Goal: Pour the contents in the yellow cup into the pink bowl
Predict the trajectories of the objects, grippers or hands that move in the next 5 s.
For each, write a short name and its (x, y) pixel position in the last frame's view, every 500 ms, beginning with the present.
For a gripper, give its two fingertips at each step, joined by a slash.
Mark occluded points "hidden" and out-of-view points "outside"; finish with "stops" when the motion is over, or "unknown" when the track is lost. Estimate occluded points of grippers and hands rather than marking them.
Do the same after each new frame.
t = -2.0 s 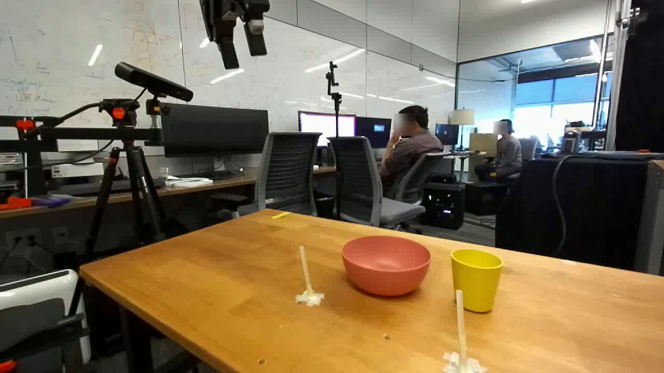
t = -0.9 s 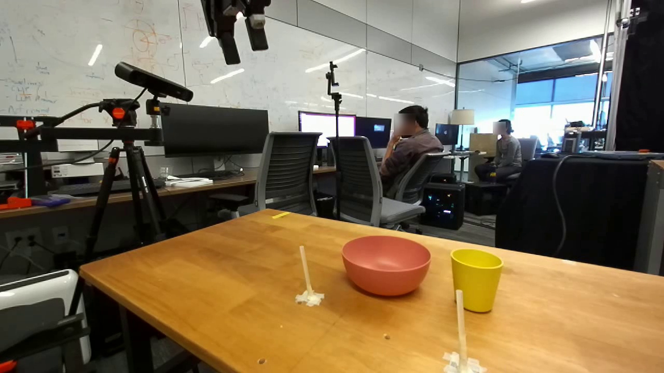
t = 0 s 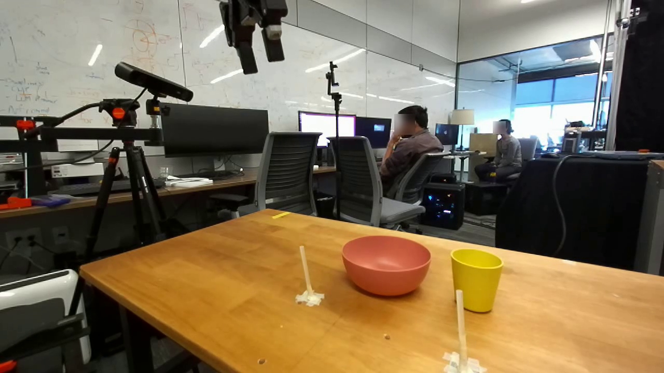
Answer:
gripper: (275, 62)/(250, 74) (353, 61)/(323, 75) (437, 59)/(396, 74) (494, 78)/(447, 88) (527, 112)/(477, 115) (547, 164)/(494, 159) (572, 197)/(514, 185) (586, 235)/(525, 215) (554, 270)/(502, 244) (544, 273)/(497, 247) (528, 276)/(485, 252)

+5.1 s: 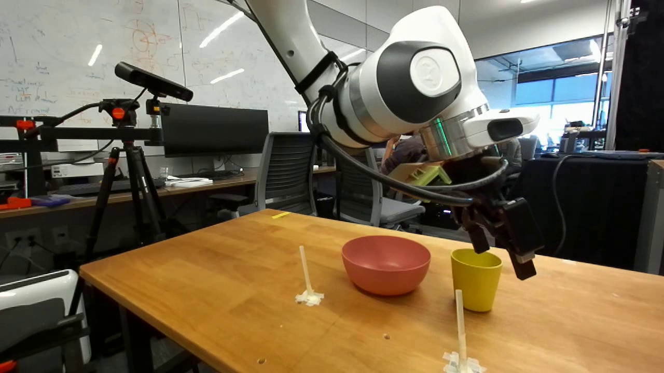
yellow plastic cup: (476, 280) (476, 280) (476, 280) (478, 281) (480, 281) (486, 284) (487, 286) (483, 285) (482, 287) (484, 290) (486, 293)
gripper: (525, 276)/(483, 253) (522, 277)/(481, 255) (532, 297)/(488, 272) (522, 297)/(484, 275) (510, 293)/(496, 286) (508, 282)/(505, 281) (509, 276)/(507, 275) (502, 269)/(500, 268) (501, 270)/(499, 269) (514, 289)/(497, 282) (510, 288)/(506, 287)

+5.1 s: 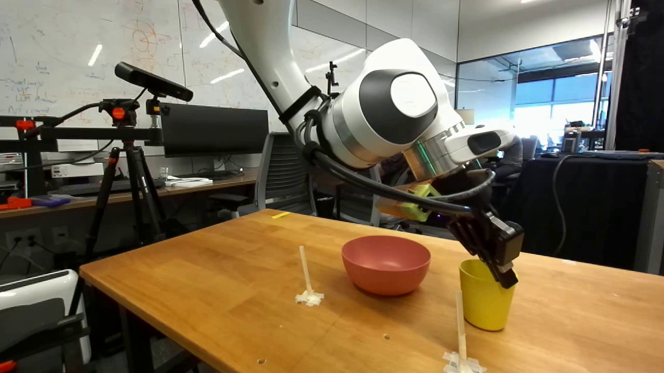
yellow plastic cup: (487, 294) (487, 294) (487, 294) (487, 294) (492, 301) (496, 302) (498, 288) (484, 260) (452, 246) (431, 240) (434, 235)
gripper: (509, 285)/(507, 284) (511, 287)/(505, 284) (523, 297)/(491, 281) (525, 302)/(496, 286) (513, 298)/(508, 295) (512, 292)/(509, 290) (519, 278)/(516, 277) (503, 236)/(501, 236) (462, 224)/(460, 224) (439, 218)/(436, 218) (440, 210)/(438, 211)

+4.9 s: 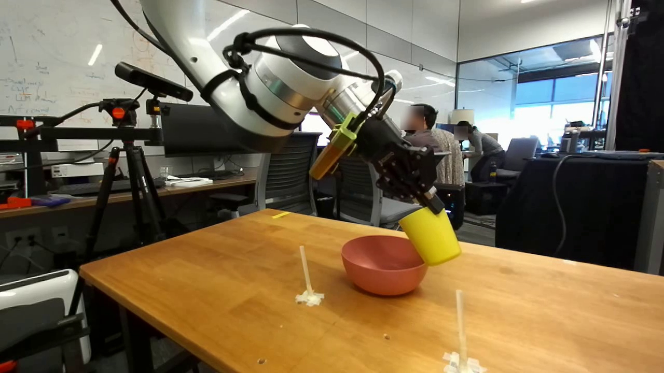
yellow plastic cup: (431, 235) (442, 232) (462, 223) (462, 228) (447, 238) (442, 241) (452, 245) (444, 244) (416, 249) (409, 247) (413, 240)
gripper: (439, 211)/(437, 212) (448, 205)/(446, 207) (466, 191)/(464, 193) (463, 197)/(461, 199) (446, 207)/(444, 209) (439, 209)/(437, 211) (448, 213)/(447, 215) (441, 213)/(440, 215) (416, 225)/(414, 226) (406, 221)/(405, 223) (418, 209)/(416, 211)

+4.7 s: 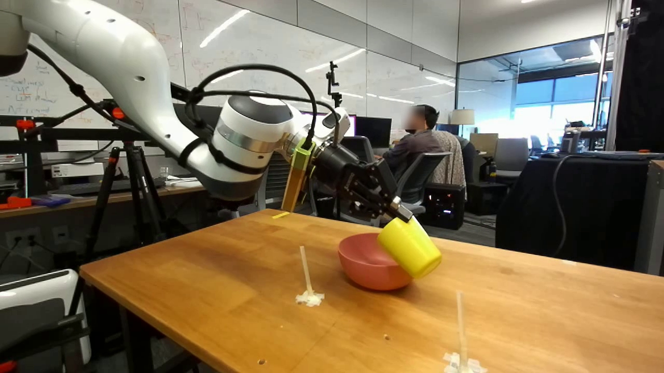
yellow plastic cup: (409, 246) (415, 238) (420, 230) (420, 224) (419, 218) (421, 210) (423, 202) (422, 198) (422, 194) (422, 191) (423, 186)
gripper: (409, 219)/(408, 220) (420, 207)/(419, 209) (419, 202)/(417, 204) (413, 195)/(412, 197) (411, 192)/(410, 194) (411, 190)/(410, 192) (409, 179)/(409, 181) (407, 175)/(407, 178) (406, 174)/(406, 176) (406, 171)/(406, 174) (405, 168)/(405, 170)

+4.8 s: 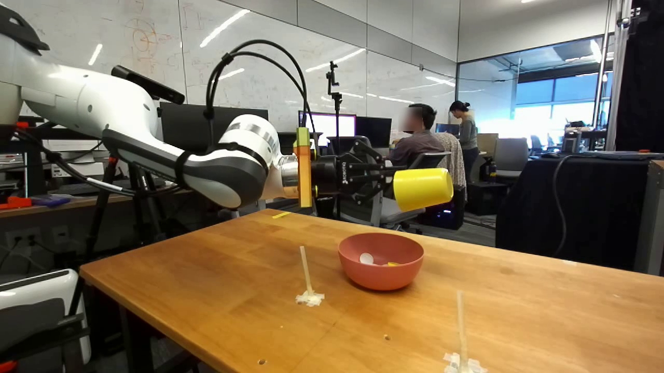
yellow plastic cup: (422, 189) (423, 183) (424, 177) (438, 164) (460, 145) (483, 127) (495, 110) (474, 121) (487, 133) (498, 153) (500, 182)
gripper: (405, 169)/(405, 172) (404, 165)/(404, 167) (405, 160)/(405, 163) (410, 152)/(410, 155) (428, 132)/(428, 136) (469, 95)/(468, 99) (502, 62)/(499, 67) (482, 83)/(480, 86) (501, 95)/(499, 98) (511, 119)/(508, 121) (507, 156)/(504, 158)

